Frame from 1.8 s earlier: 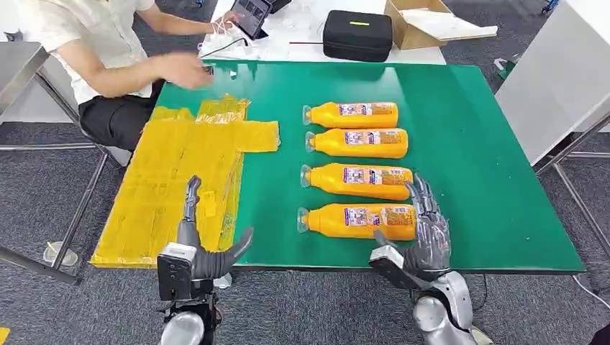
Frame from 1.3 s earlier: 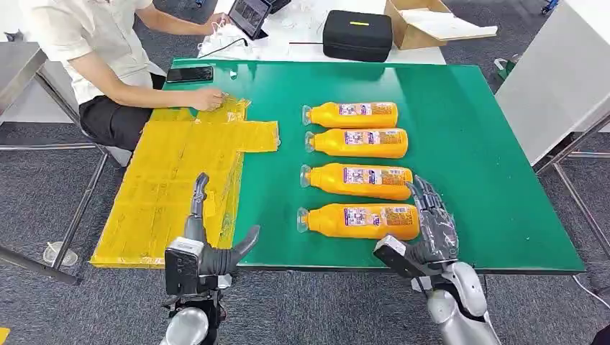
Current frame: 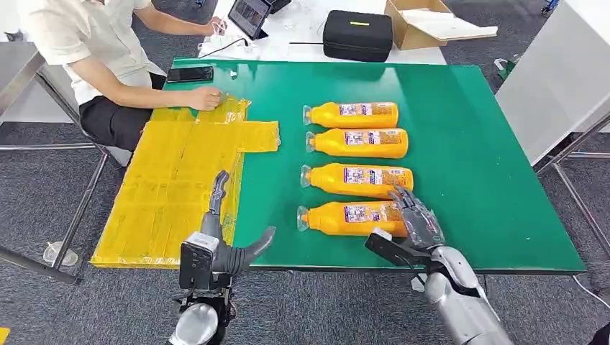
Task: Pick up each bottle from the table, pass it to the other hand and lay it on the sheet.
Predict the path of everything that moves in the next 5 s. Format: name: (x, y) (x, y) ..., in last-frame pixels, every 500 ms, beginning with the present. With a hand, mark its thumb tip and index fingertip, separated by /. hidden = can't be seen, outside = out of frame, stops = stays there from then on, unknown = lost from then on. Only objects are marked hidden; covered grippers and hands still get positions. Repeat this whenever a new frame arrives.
orange detergent bottle: (359, 218) (357, 216) (348, 218) (335, 218) (318, 206) (299, 199) (268, 213) (265, 213) (269, 210) (226, 205) (214, 204)
left robot hand: (273, 228)/(225, 172) (277, 226)/(230, 168) (279, 224)/(232, 167) (280, 227)/(233, 172) (278, 237)/(237, 186) (276, 242)/(241, 193) (274, 229)/(246, 174) (275, 222)/(244, 179) (277, 216)/(241, 189) (242, 209)/(197, 193) (233, 209)/(203, 190)
right robot hand: (383, 234)/(390, 192) (381, 233)/(387, 191) (378, 236)/(375, 200) (366, 240)/(362, 201) (348, 235)/(352, 193) (327, 235)/(337, 188) (294, 250)/(301, 201) (287, 253)/(292, 202) (285, 253)/(291, 199) (319, 240)/(352, 188) (372, 234)/(412, 184)

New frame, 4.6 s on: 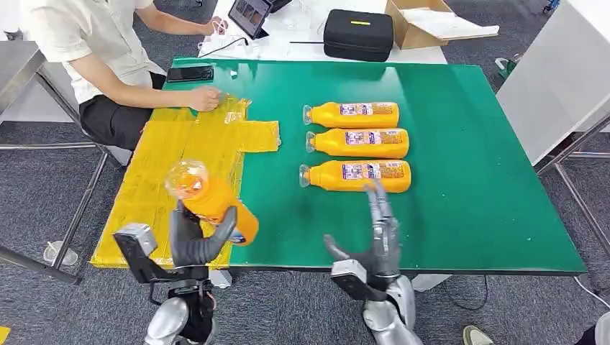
orange detergent bottle: (215, 204) (214, 204) (212, 205) (213, 206) (214, 208) (214, 209) (204, 178) (198, 140) (200, 112) (200, 107) (200, 107)
orange detergent bottle: (356, 175) (356, 175) (356, 175) (358, 182) (362, 191) (365, 208) (364, 211) (363, 207) (361, 200) (352, 196) (343, 192)
left robot hand: (234, 208)/(186, 193) (233, 209)/(207, 189) (232, 210)/(227, 185) (249, 219)/(239, 179) (270, 230)/(248, 173) (288, 243)/(260, 177) (296, 249)/(266, 185) (300, 242)/(267, 179) (306, 237)/(272, 172) (302, 241)/(269, 180) (296, 248)/(264, 192)
right robot hand: (327, 236)/(367, 186) (383, 233)/(423, 184) (439, 229)/(480, 182) (422, 234)/(458, 185) (387, 240)/(418, 189) (366, 241)/(390, 190) (376, 237)/(399, 187) (382, 233)/(397, 186) (385, 226)/(389, 186) (374, 225)/(381, 186) (360, 226)/(372, 187)
human hand (seated person's right) on the left: (218, 90)/(224, 93) (217, 90)/(223, 94) (217, 91)/(222, 95) (253, 124)/(255, 132) (299, 165)/(296, 178) (305, 180)/(303, 193) (245, 157)/(247, 169) (211, 123)/(214, 134) (207, 81)/(213, 88) (207, 75)/(213, 81) (208, 78)/(214, 83)

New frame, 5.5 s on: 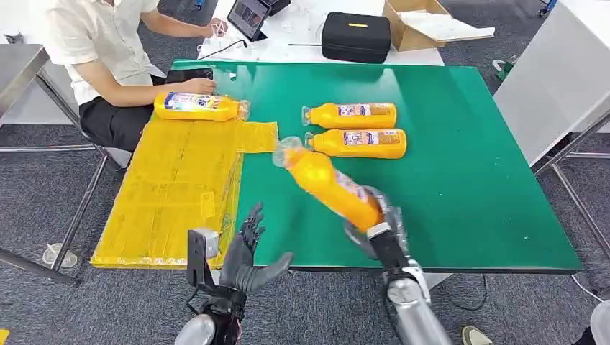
orange detergent bottle: (333, 189) (263, 203) (247, 201) (245, 196) (233, 188) (207, 189) (188, 194) (183, 193) stops
orange detergent bottle: (357, 143) (357, 143) (357, 143) (357, 143) (357, 143) (357, 143) (358, 148) (361, 163) (364, 192) (364, 197) (364, 197)
left robot hand: (291, 254)/(259, 204) (290, 230)/(252, 194) (287, 223)/(247, 184) (282, 218)/(237, 191) (255, 212)/(216, 184) (215, 210)/(193, 173) (200, 211)/(185, 175) (191, 216)/(184, 168) (207, 207)/(194, 161) (232, 229)/(228, 173) (278, 256)/(263, 193)
right robot hand: (346, 227)/(363, 188) (289, 246)/(301, 200) (275, 251)/(285, 201) (268, 256)/(280, 200) (301, 255)/(329, 194) (384, 231)/(424, 177) (427, 228)/(462, 178) (428, 230)/(460, 182) (412, 234)/(445, 183) (364, 246)/(396, 184) (383, 227)/(411, 180)
human hand (seated person's right) on the left: (209, 81)/(215, 86) (209, 80)/(216, 85) (209, 80)/(216, 85) (209, 80)/(216, 85) (209, 62)/(216, 68) (239, 60)/(246, 69) (295, 117)/(300, 129) (319, 154)/(318, 166) (312, 154)/(318, 164) (225, 146)/(223, 162) (175, 193)/(166, 203)
second person's hand: outside outside outside outside outside outside (570, 177)/(559, 197) (598, 165)/(581, 186) outside outside outside

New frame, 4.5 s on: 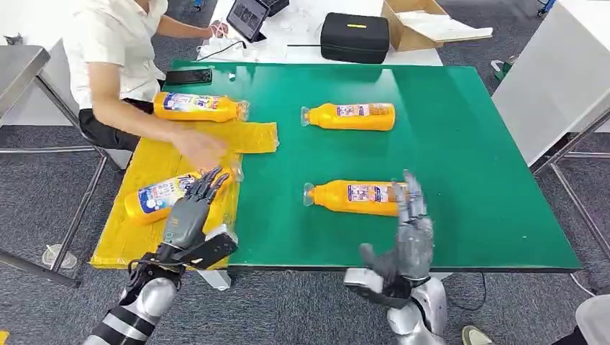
orange detergent bottle: (183, 193) (183, 193) (193, 136) (197, 134) stops
orange detergent bottle: (364, 197) (364, 197) (364, 197) (364, 197) (364, 195) (358, 186) (342, 179) (318, 185) (281, 200) (278, 198) (270, 197)
orange detergent bottle: (351, 115) (351, 115) (351, 115) (351, 115) (351, 115) (351, 115) (351, 115) (352, 123) (356, 142) (363, 188) (364, 198)
left robot hand: (232, 229)/(228, 173) (278, 256)/(263, 193) (292, 257)/(274, 192) (300, 247)/(282, 181) (304, 245)/(285, 177) (303, 241)/(281, 175) (298, 233)/(267, 177) (292, 230)/(255, 187) (295, 229)/(253, 188) (296, 223)/(252, 186) (289, 215)/(243, 187)
right robot hand: (364, 246)/(396, 184) (383, 227)/(411, 180) (389, 228)/(407, 180) (372, 220)/(383, 172) (368, 216)/(377, 173) (367, 209)/(376, 173) (350, 209)/(359, 173) (320, 221)/(337, 181) (285, 245)/(302, 196) (282, 246)/(301, 197) (276, 249)/(293, 189)
human hand (seated person's right) on the left: (225, 146)/(223, 162) (175, 193)/(166, 203) (187, 130)/(173, 139) (193, 76)/(193, 87) (200, 70)/(206, 76) (203, 75)/(210, 79) (234, 80)/(240, 88) (293, 106)/(295, 118) (322, 141)/(317, 152) (323, 183)/(318, 194) (308, 135)/(308, 143)

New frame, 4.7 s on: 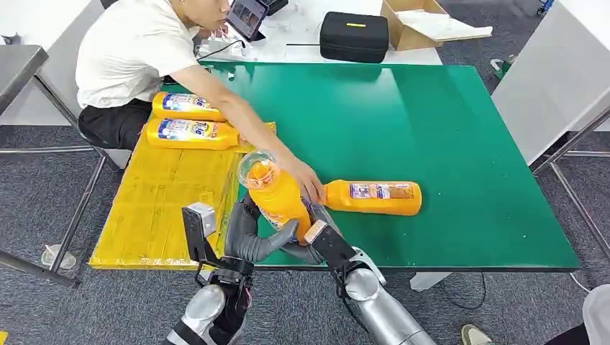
orange detergent bottle: (277, 197) (265, 196) (207, 186) (197, 193) (187, 198) (183, 198) (184, 195) stops
left robot hand: (295, 221)/(253, 187) (284, 212)/(237, 188) (232, 199)/(184, 181) (219, 205)/(196, 177) (207, 210)/(196, 177) (204, 209)/(197, 171) (216, 204)/(207, 161) (236, 204)/(220, 157) (274, 234)/(247, 175) (300, 241)/(269, 179) (307, 236)/(274, 175)
right robot hand: (280, 246)/(301, 198) (273, 251)/(287, 183) (301, 242)/(335, 179) (352, 229)/(384, 170) (365, 225)/(393, 166) (364, 223)/(391, 165) (365, 222)/(392, 164) (361, 224)/(387, 167) (371, 229)/(394, 180) (383, 221)/(398, 172) (379, 218)/(391, 171)
human hand (seated person's right) on the left: (324, 191)/(318, 201) (297, 97)/(301, 104) (182, 53)/(186, 59) (182, 69)/(187, 73) (183, 76)/(188, 80) stops
second person's hand: outside outside outside (573, 160)/(555, 175) (591, 157)/(574, 171) outside outside outside outside outside outside

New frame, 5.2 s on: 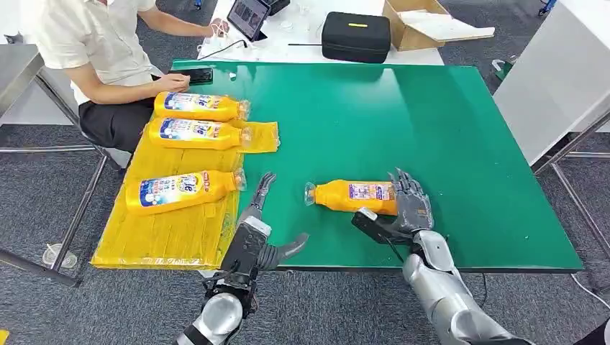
orange detergent bottle: (197, 134) (197, 134) (197, 134) (197, 134) (197, 134) (197, 134) (200, 129) (203, 121) stops
orange detergent bottle: (184, 191) (184, 191) (184, 191) (184, 191) (184, 191) (187, 180) (197, 156) (204, 145) stops
orange detergent bottle: (363, 197) (363, 193) (334, 189) (354, 160) (302, 175) (271, 185) (266, 189) (242, 191) (199, 194) (215, 201) (200, 202)
left robot hand: (307, 235)/(274, 174) (308, 233)/(275, 172) (302, 227)/(265, 169) (308, 239)/(277, 186) (307, 231)/(270, 184) (299, 217)/(253, 183) (291, 205)/(242, 183) (267, 203)/(217, 182) (223, 204)/(179, 182) (227, 212)/(217, 180) (221, 211)/(213, 179)
right robot hand: (377, 219)/(390, 173) (383, 214)/(391, 178) (356, 221)/(363, 185) (356, 205)/(378, 173) (316, 228)/(331, 184) (289, 239)/(302, 193) (277, 242)/(295, 195) (305, 245)/(331, 191) (376, 238)/(420, 188) (409, 225)/(458, 175) (377, 219)/(432, 172)
human hand (seated person's right) on the left: (185, 76)/(191, 80) (184, 77)/(190, 81) (186, 77)/(192, 81) (185, 75)/(191, 79) (147, 56)/(154, 63) (167, 128)/(162, 146) (185, 142)/(181, 157) (190, 123)/(189, 139) (180, 87)/(185, 102) (168, 49)/(172, 57) (171, 54)/(174, 62)

